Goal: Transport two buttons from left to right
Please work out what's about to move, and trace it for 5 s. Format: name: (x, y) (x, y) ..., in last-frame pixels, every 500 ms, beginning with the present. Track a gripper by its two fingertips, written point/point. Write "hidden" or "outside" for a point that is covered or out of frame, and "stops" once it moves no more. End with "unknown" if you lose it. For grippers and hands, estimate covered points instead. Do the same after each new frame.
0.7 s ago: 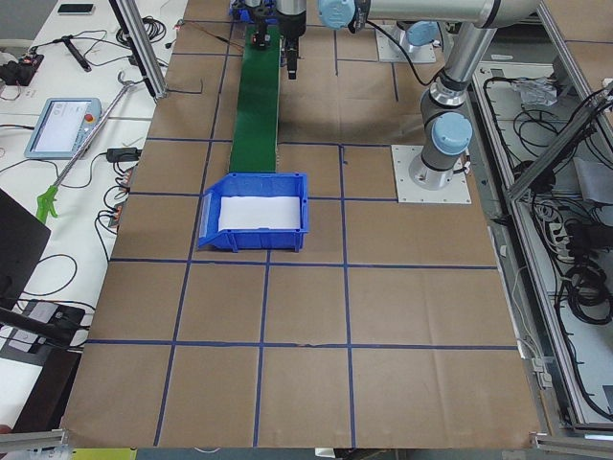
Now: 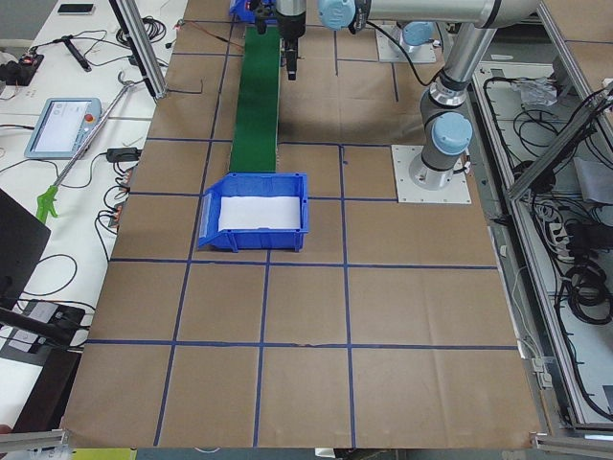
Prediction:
robot's right gripper: (262, 14)/(262, 8) outside outside outside (263, 2)/outside (262, 5)/outside outside outside outside outside outside

